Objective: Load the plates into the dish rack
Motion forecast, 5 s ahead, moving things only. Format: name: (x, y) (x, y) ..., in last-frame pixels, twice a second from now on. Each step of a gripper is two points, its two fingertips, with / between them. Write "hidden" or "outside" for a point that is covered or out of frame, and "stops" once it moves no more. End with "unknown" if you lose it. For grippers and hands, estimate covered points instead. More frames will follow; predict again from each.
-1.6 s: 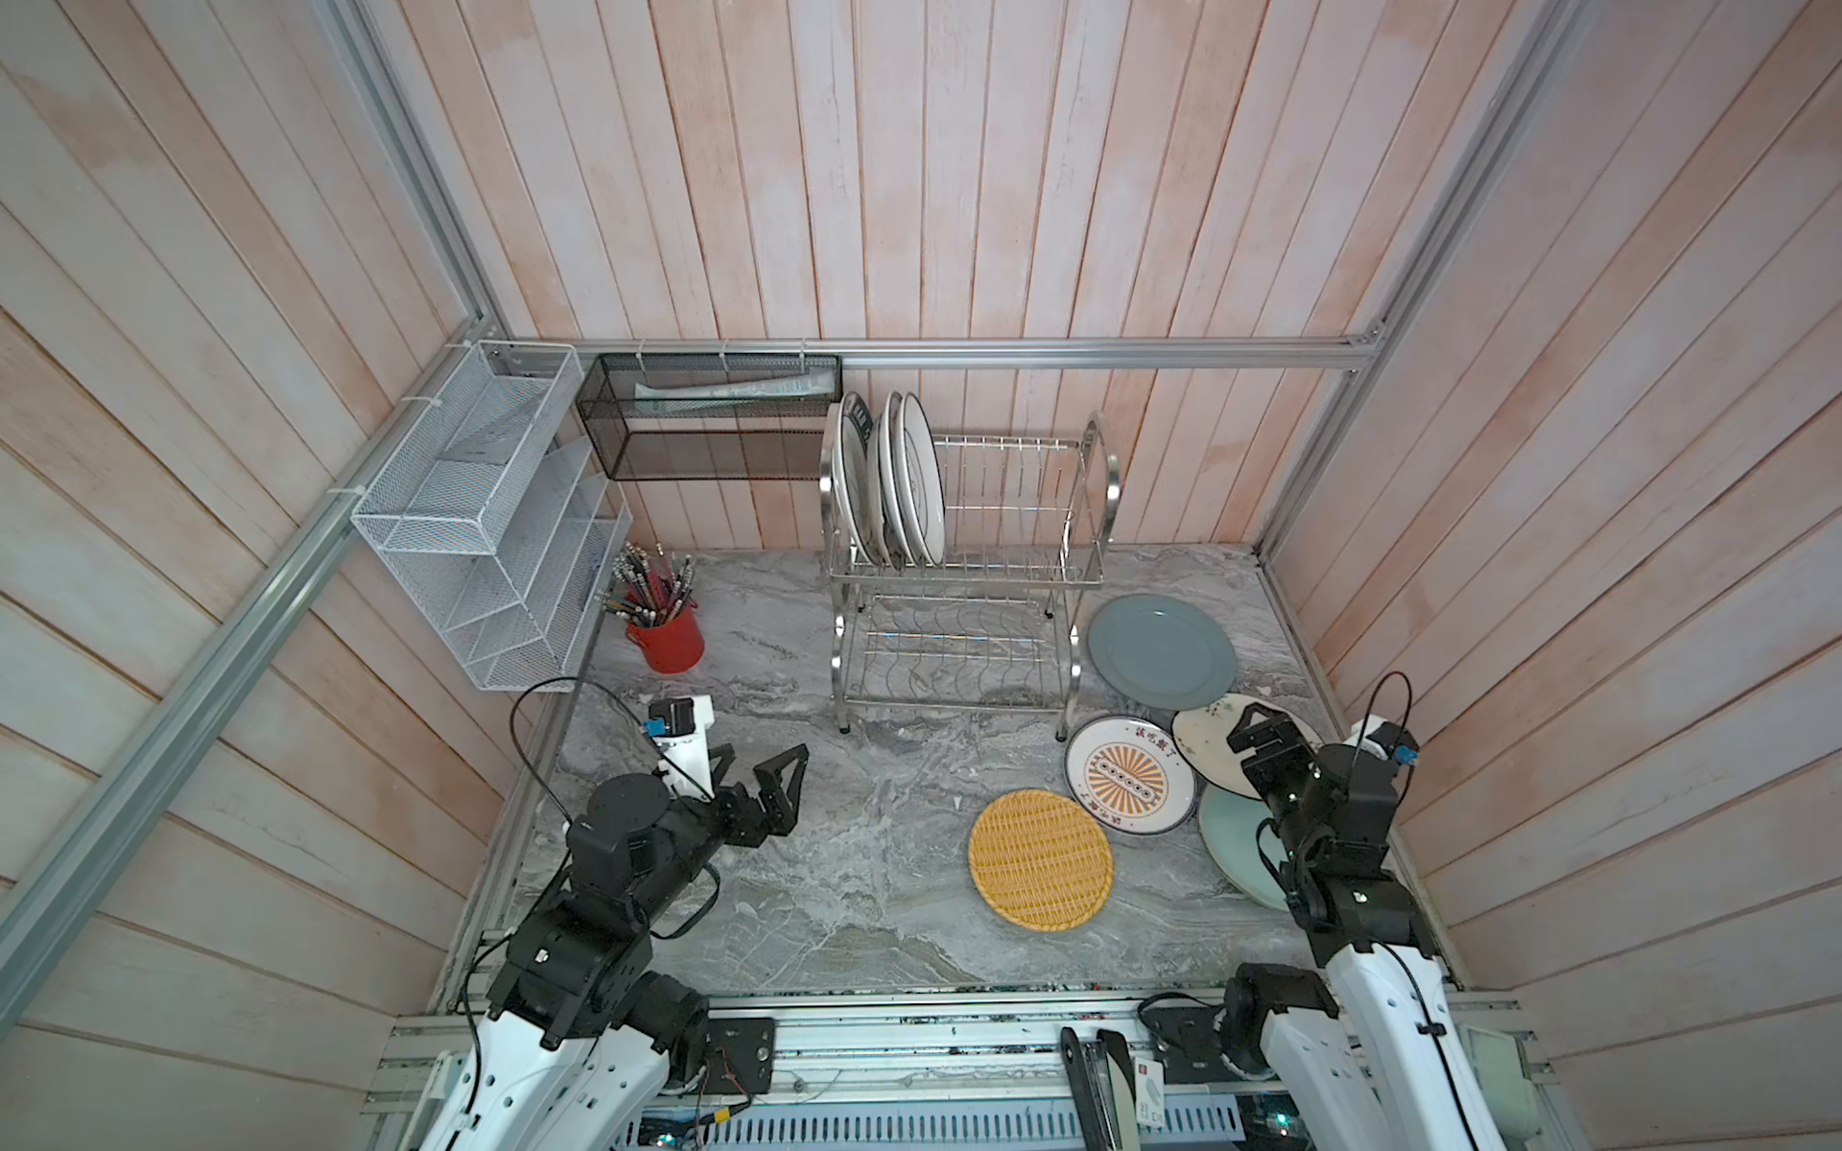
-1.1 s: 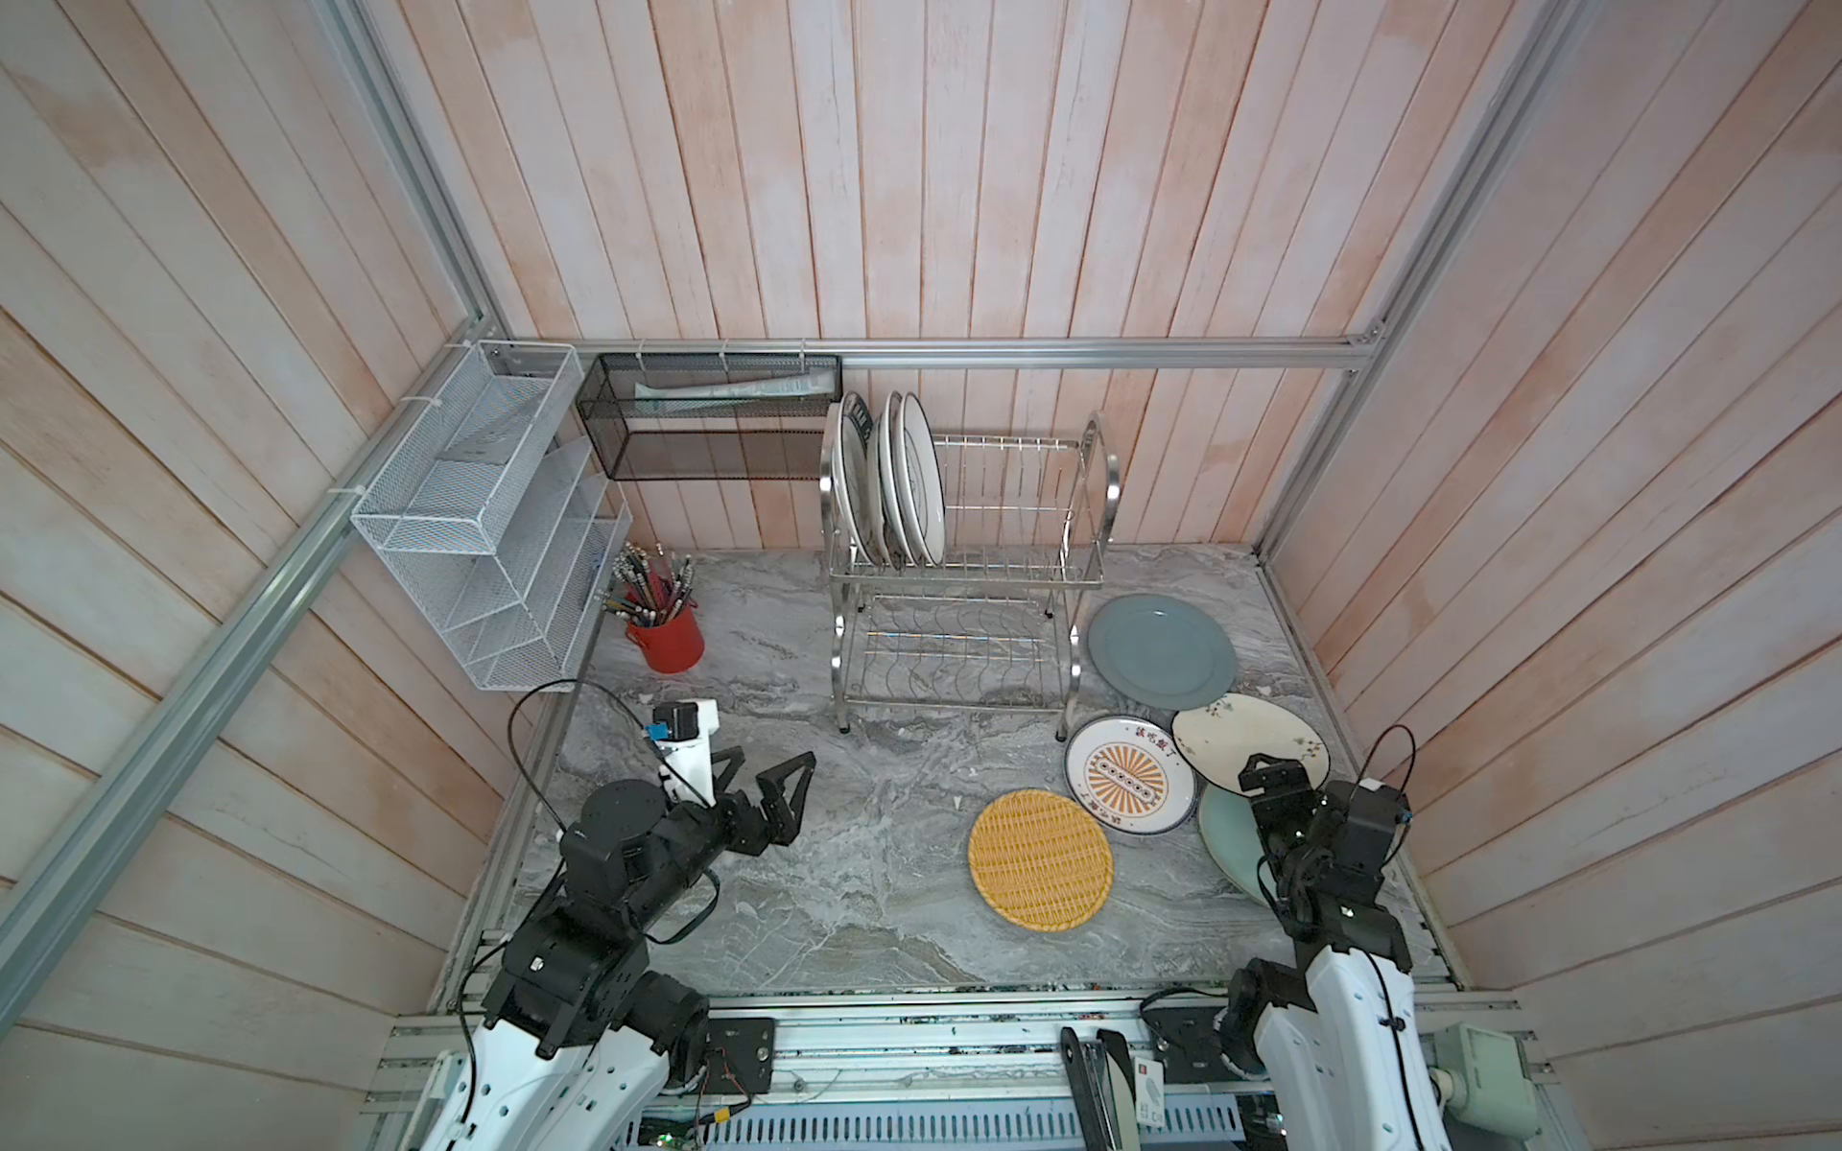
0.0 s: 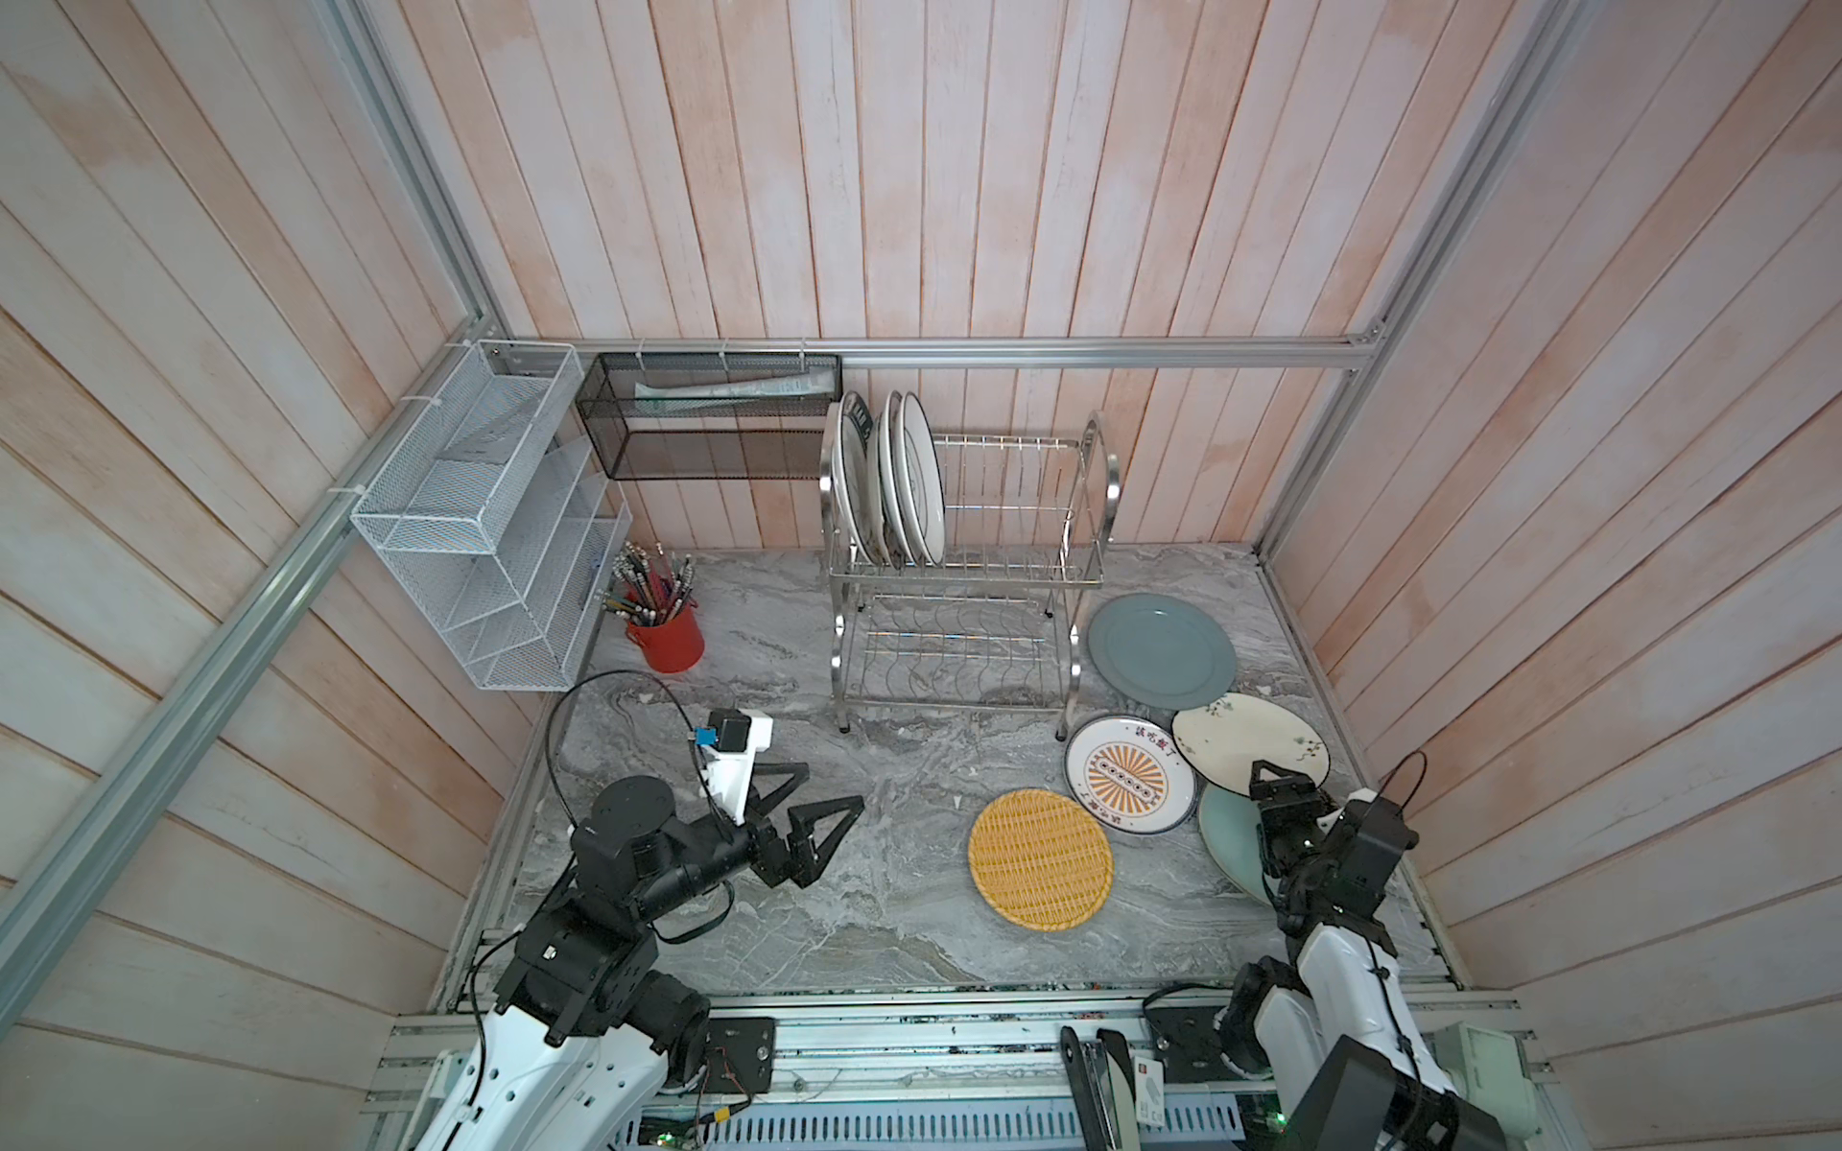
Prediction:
cream floral plate: (1249, 745) (1249, 745) (1249, 745) (1249, 745) (1249, 745) (1257, 745) (1268, 745) (1268, 738) (1236, 714) (1168, 687) (1098, 698)
robot's right gripper: (1259, 765)/(1266, 814) (1254, 764)/(1258, 804) (1254, 770)/(1256, 798) (1261, 780)/(1262, 802) (1258, 781)/(1260, 801) (1265, 779)/(1265, 788) (1275, 781)/(1276, 788) (1296, 775)/(1297, 783) (1271, 753)/(1272, 760) (1195, 721)/(1196, 726) (1135, 731)/(1136, 735)

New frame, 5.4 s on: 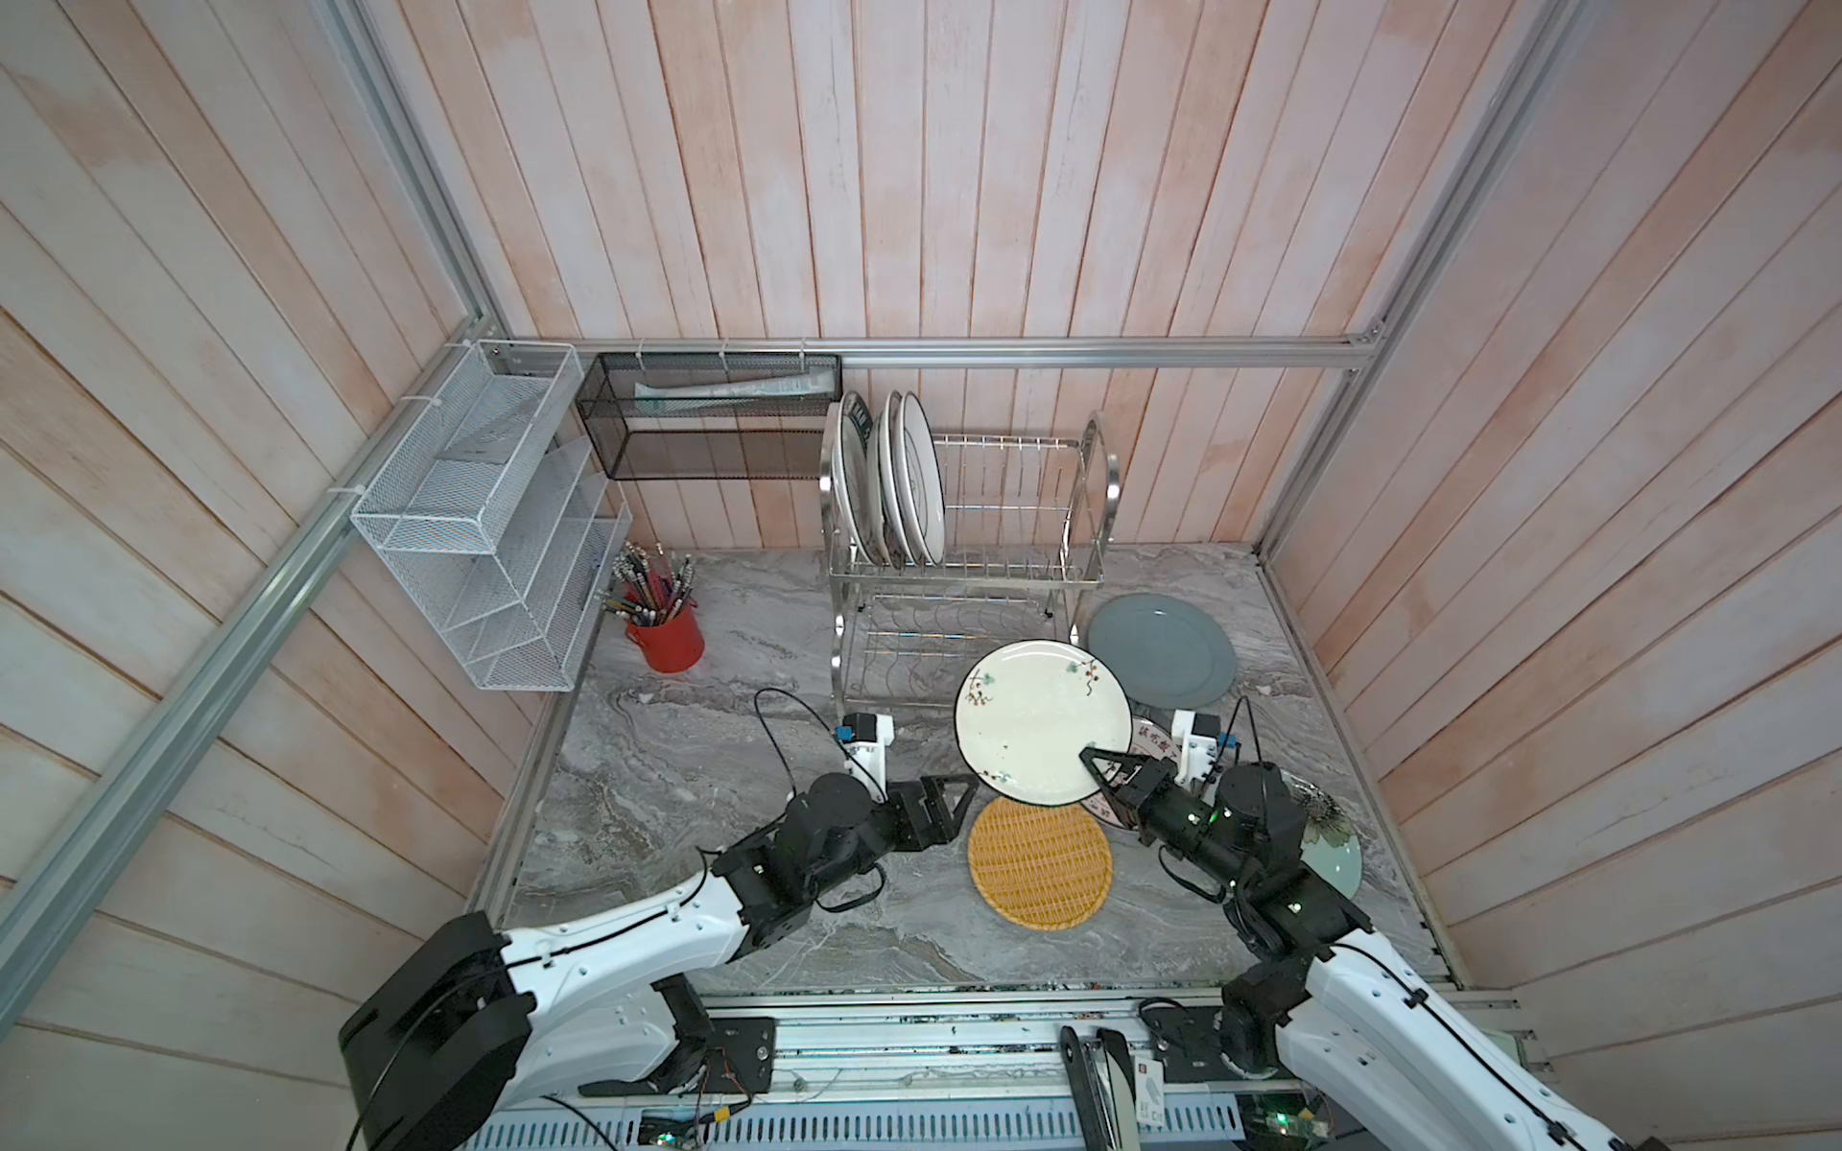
cream floral plate: (1042, 722) (1047, 711) (1038, 727) (1002, 731) (985, 613) (999, 492) hidden hidden (950, 469) hidden hidden
robot's left gripper: (924, 784)/(976, 779) (979, 742)/(1004, 733) (989, 727)/(991, 725) (939, 773)/(943, 772) (899, 622)/(904, 621) (966, 456)/(974, 456) (933, 405)/(940, 405) (926, 411)/(933, 411) (929, 428)/(935, 428) stops
robot's right gripper: (1085, 751)/(1087, 755) (1091, 746)/(1092, 750) (1087, 746)/(1089, 753) (1123, 677)/(1152, 691) (1102, 709)/(1147, 696) (1053, 763)/(1083, 729) (1032, 781)/(1057, 740) (1020, 789)/(1044, 746) stops

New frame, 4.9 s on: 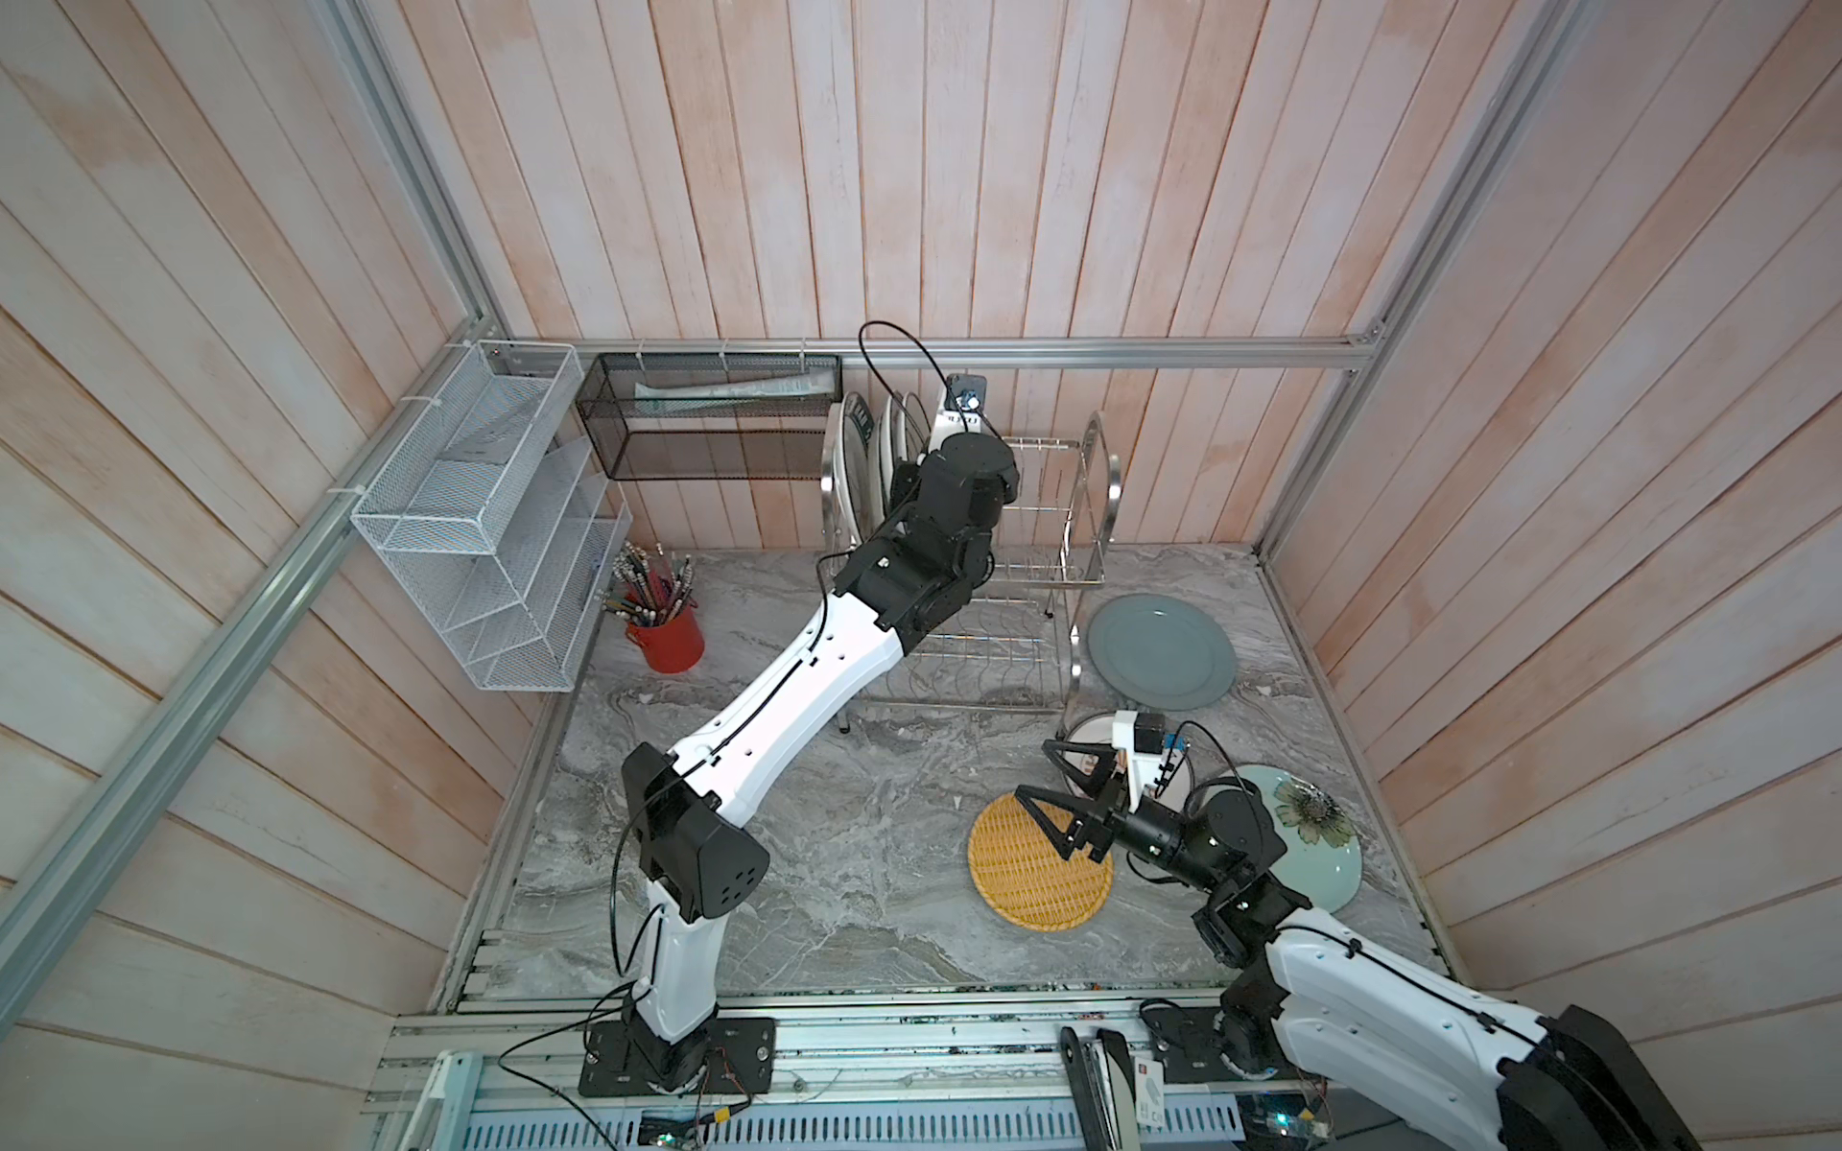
robot's left gripper: (931, 440)/(937, 441) (939, 441)/(945, 442) (967, 436)/(973, 437) (970, 419)/(976, 420) (963, 435)/(969, 435) (949, 421)/(956, 421) (944, 422)/(950, 421) (945, 432)/(952, 432) (952, 446)/(958, 446) (952, 451)/(958, 451) (927, 459)/(941, 458)

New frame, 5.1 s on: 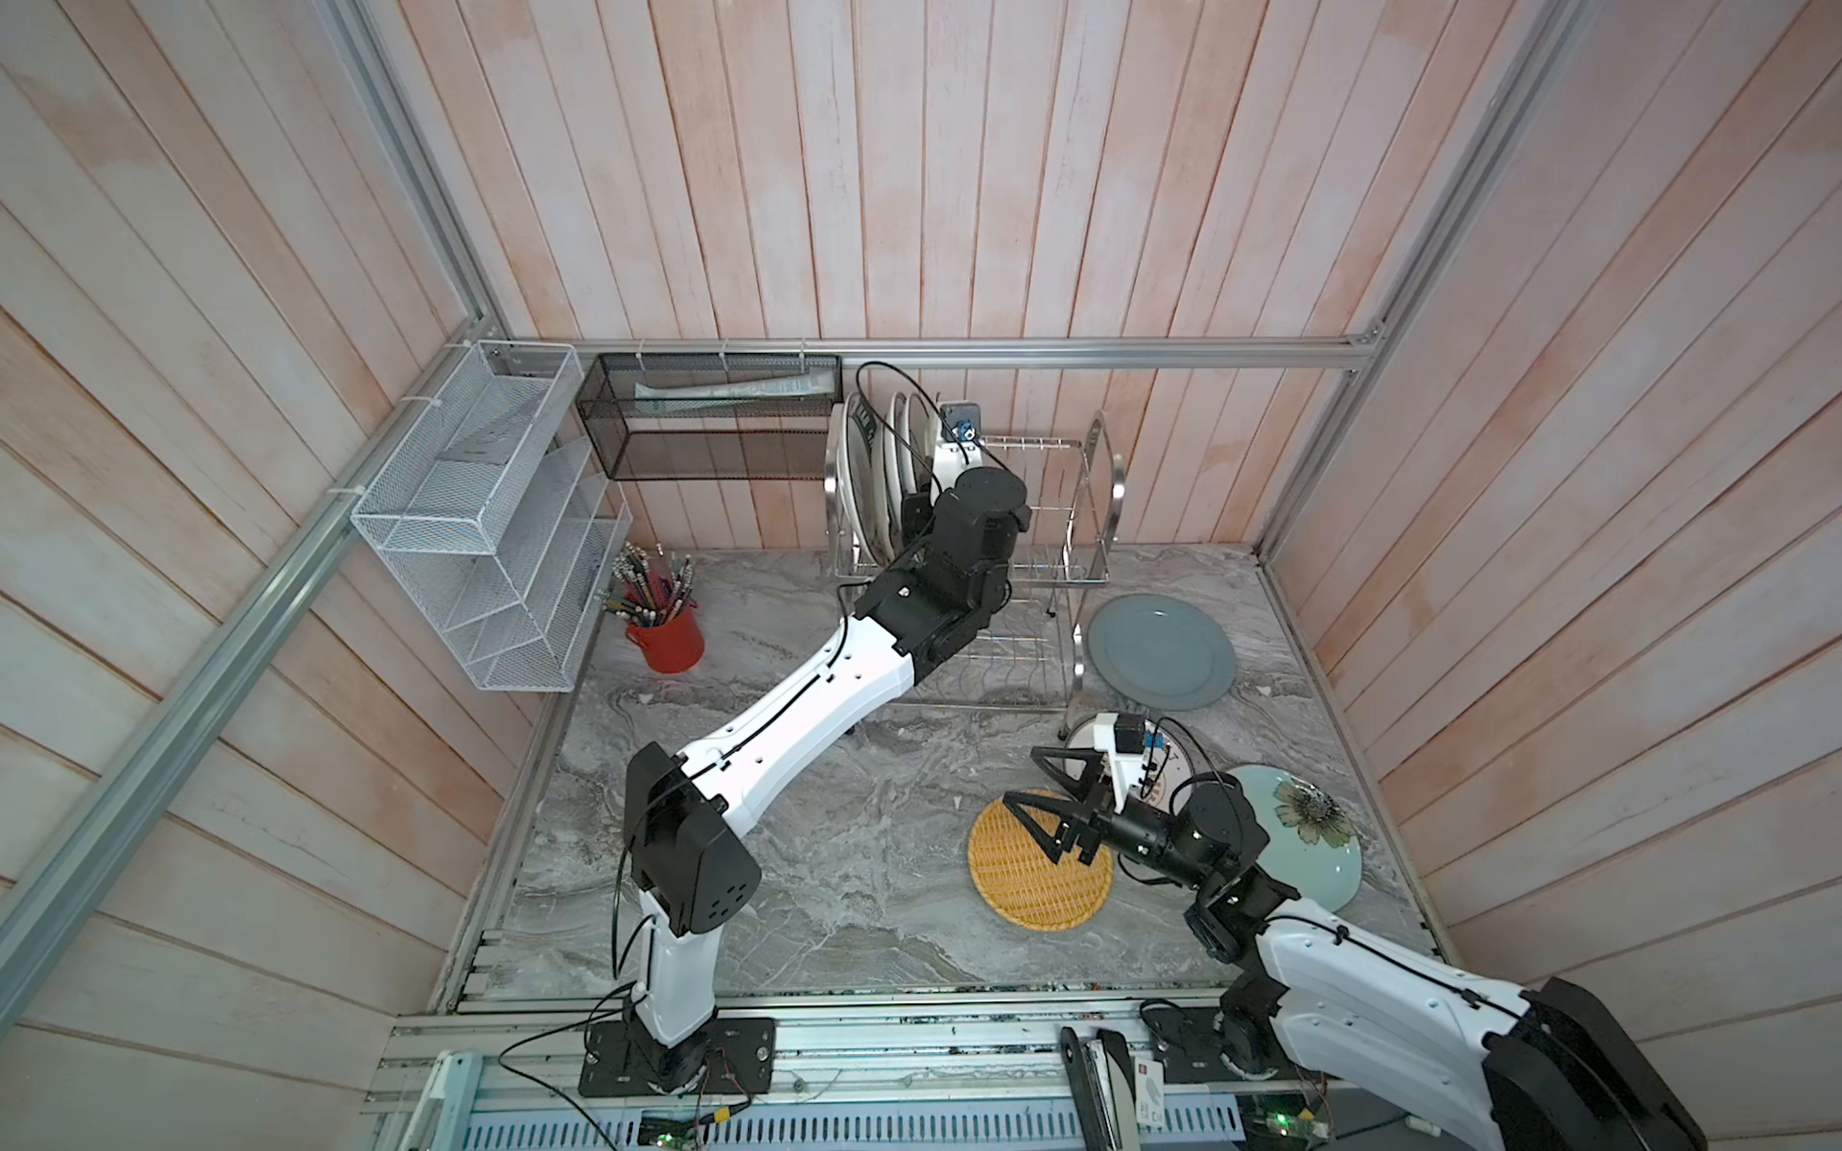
robot's left gripper: (927, 459)/(945, 458) (916, 455)/(972, 452) (870, 428)/(967, 420) (780, 578)/(860, 583) (776, 752)/(847, 764) (766, 759)/(837, 771) stops
robot's right gripper: (1006, 797)/(1031, 755) (1006, 798)/(1031, 755) (1009, 790)/(1041, 748) (1036, 768)/(1077, 732) (1074, 764)/(1126, 770) (1134, 784)/(1180, 830) (1138, 803)/(1170, 849) (1140, 799)/(1157, 837) (1140, 793)/(1146, 826) (1140, 806)/(1142, 821) (1145, 809)/(1145, 814)

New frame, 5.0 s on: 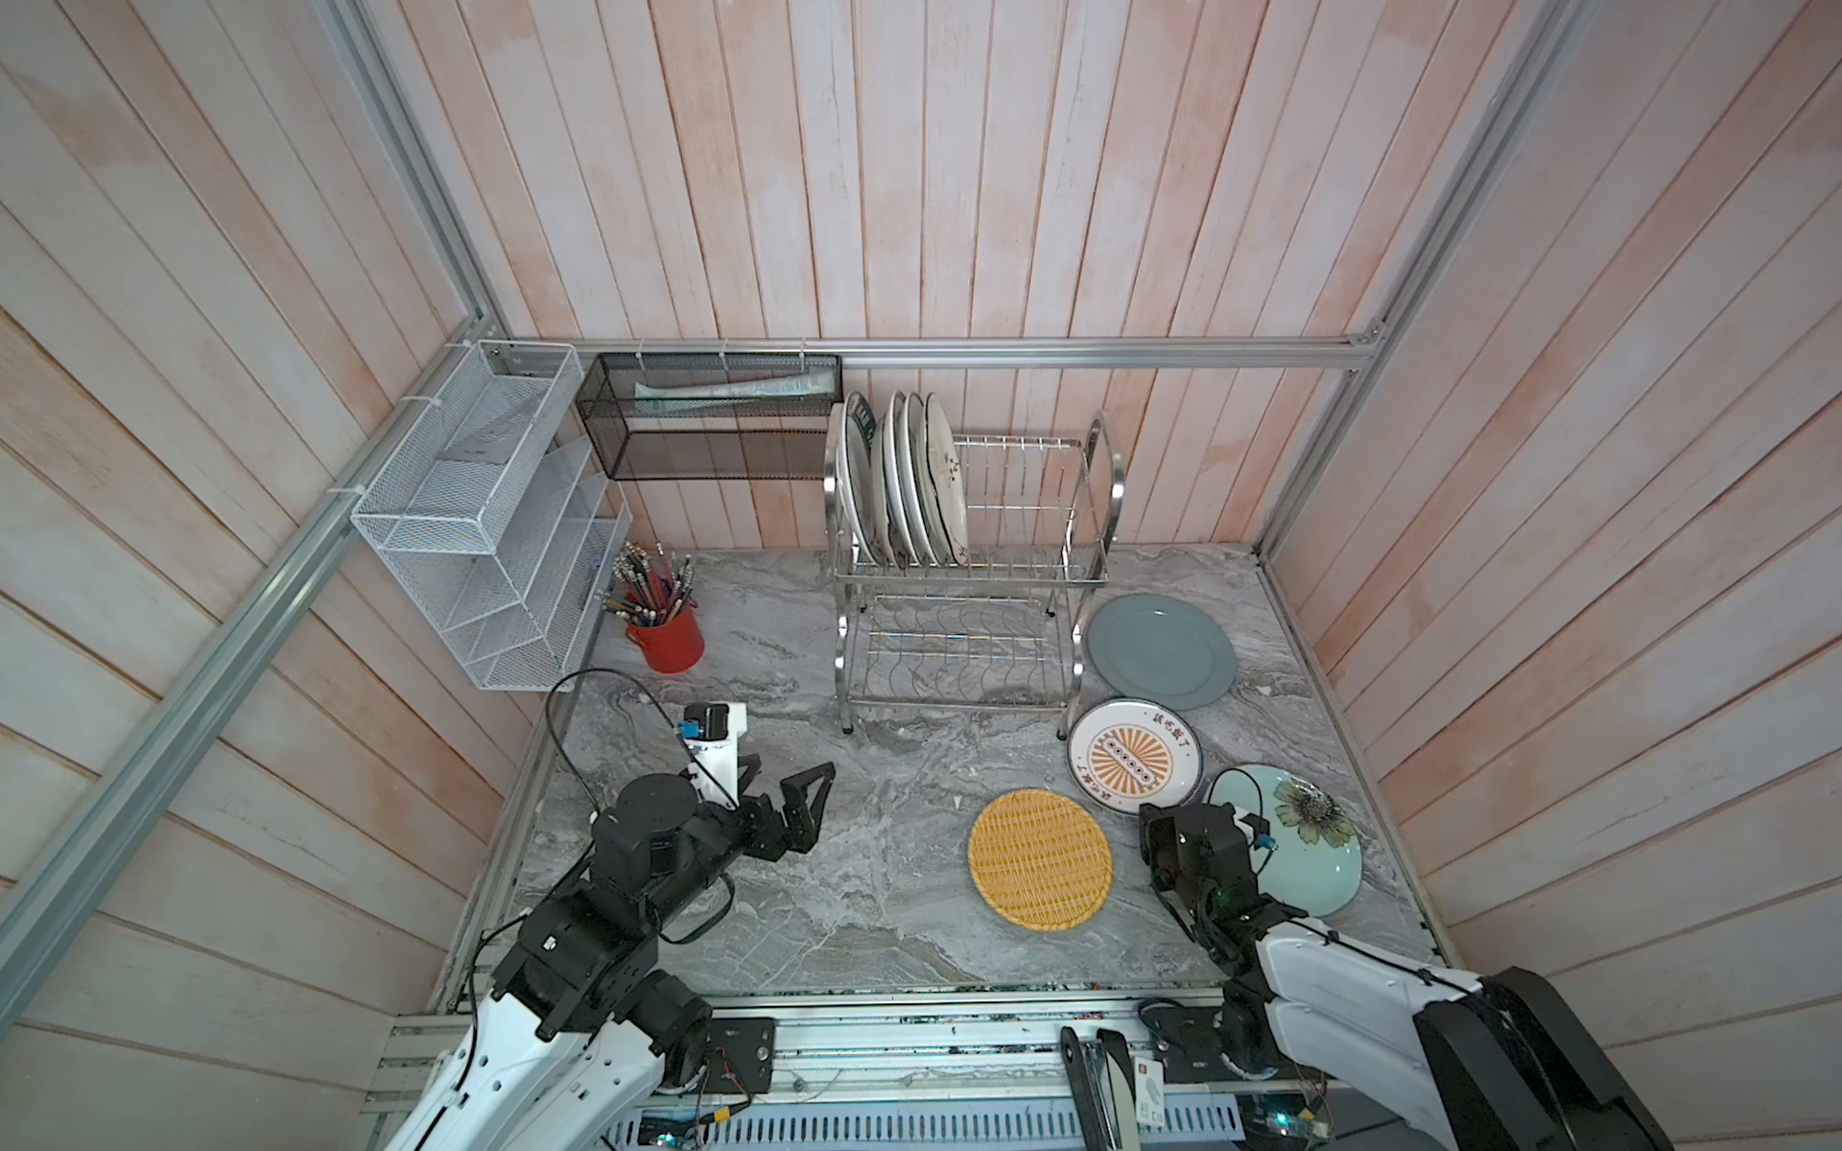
white plate with orange sunburst: (1134, 757) (1152, 754) (1166, 718) (1094, 703) (1039, 721) (1042, 725) (1056, 723) (1051, 728) (1055, 726) (1034, 726) (1017, 658)
robot's left gripper: (762, 759)/(832, 770) (758, 759)/(829, 768) (758, 759)/(830, 768) (765, 761)/(835, 770) (866, 815)/(916, 812) (969, 780)/(996, 776) (993, 794)/(1023, 790) (992, 802)/(1025, 803) (1026, 762)/(1039, 760) (1005, 769)/(1007, 768) (976, 711)/(981, 711)
robot's right gripper: (1145, 808)/(1146, 813) (1170, 814)/(1170, 818) (1202, 767)/(1203, 770) (1125, 753)/(1127, 755) (1079, 768)/(1080, 770) (1083, 771)/(1083, 773) (1097, 772)/(1098, 774) (1092, 779)/(1093, 781) (1093, 780)/(1094, 782) (1097, 742)/(1114, 764) (1085, 714)/(1120, 710)

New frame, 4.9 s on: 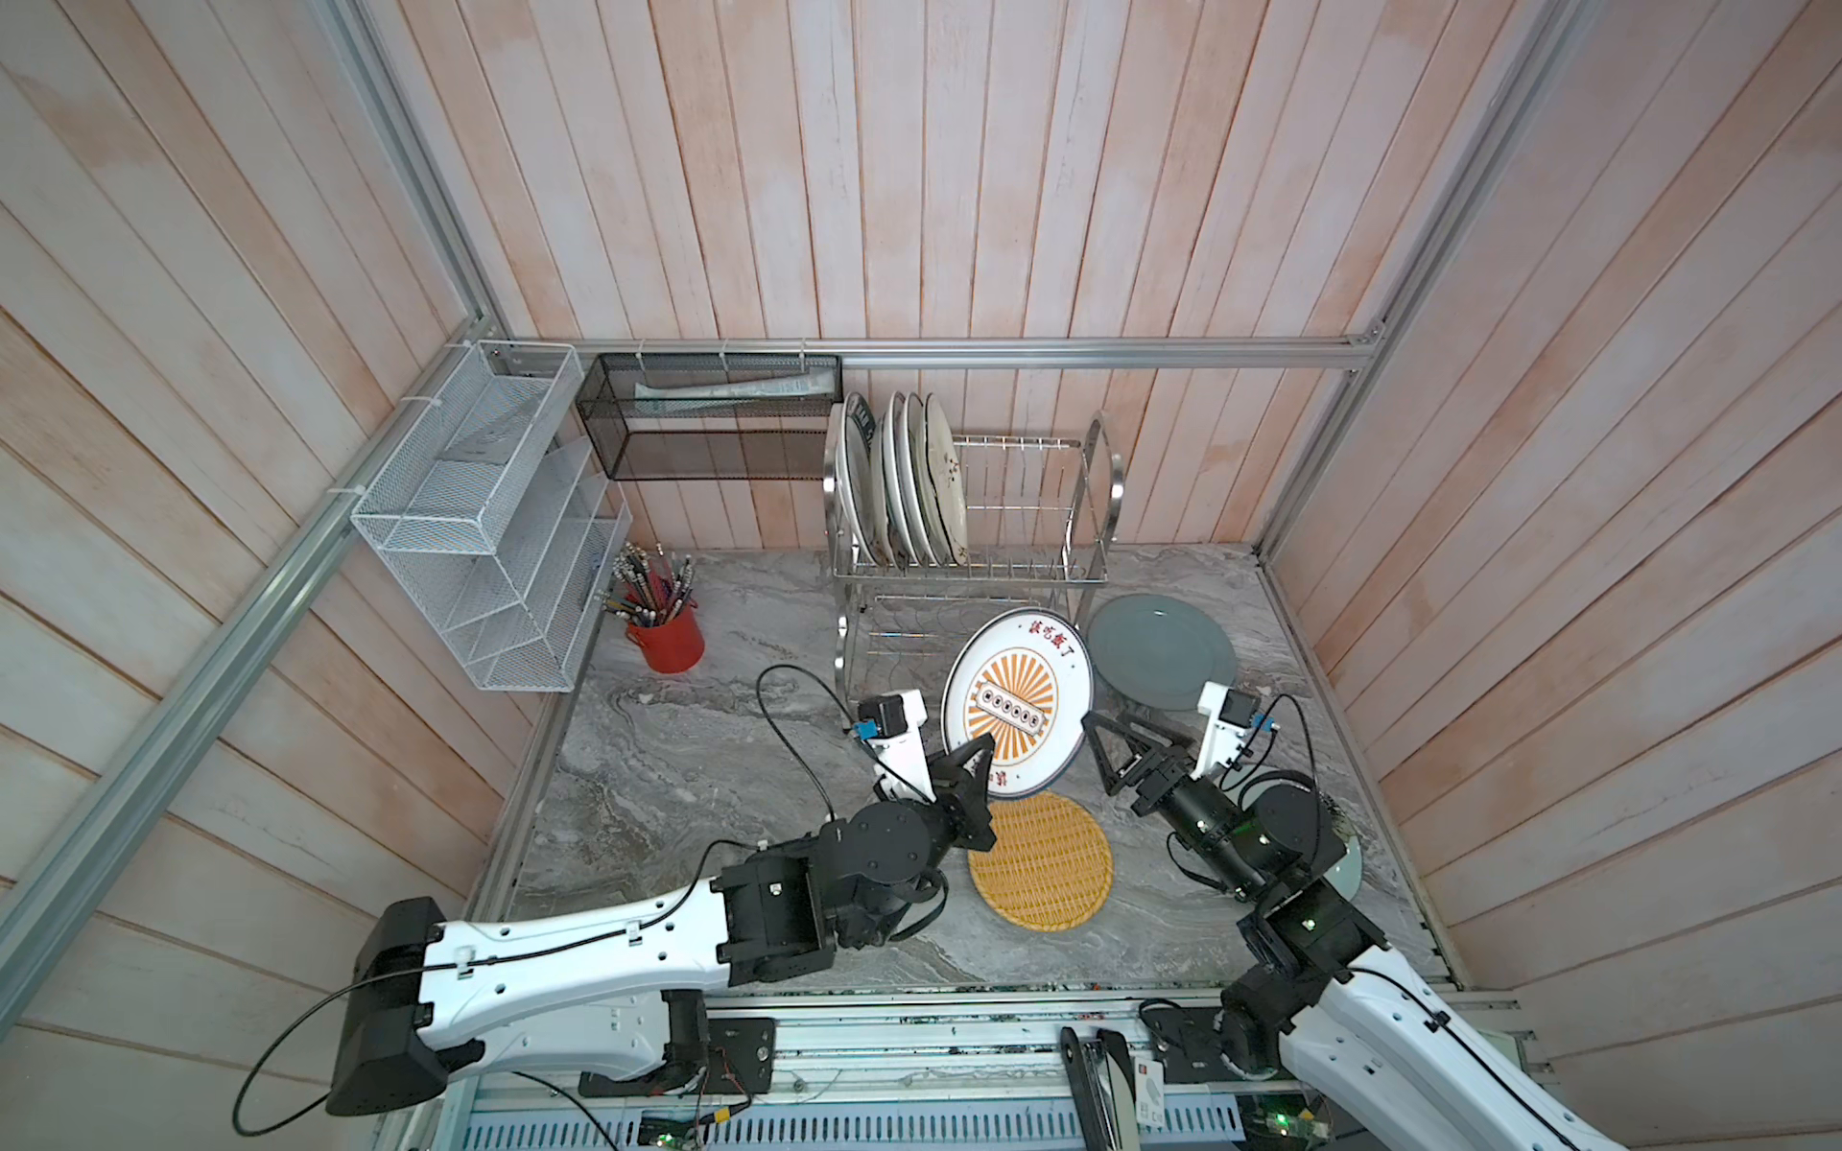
white plate with orange sunburst: (1016, 705) (1022, 472) (1011, 477) (1000, 481) (991, 483) (981, 483) (981, 488) (973, 489) (963, 489) hidden (958, 489)
robot's left gripper: (986, 738)/(990, 739) (986, 529)/(992, 528) (1005, 472)/(1010, 472) (973, 475)/(977, 475) (963, 489)/(967, 489) (962, 491)/(966, 491) (965, 492)/(977, 492) (972, 498)/(991, 496) (953, 498)/(984, 494) (959, 480)/(1004, 476) (930, 452)/(1020, 449)
robot's right gripper: (1087, 715)/(1120, 715) (1048, 755)/(1085, 735) (1031, 790)/(1064, 752) (1022, 797)/(1055, 757) (1016, 802)/(1049, 761) stops

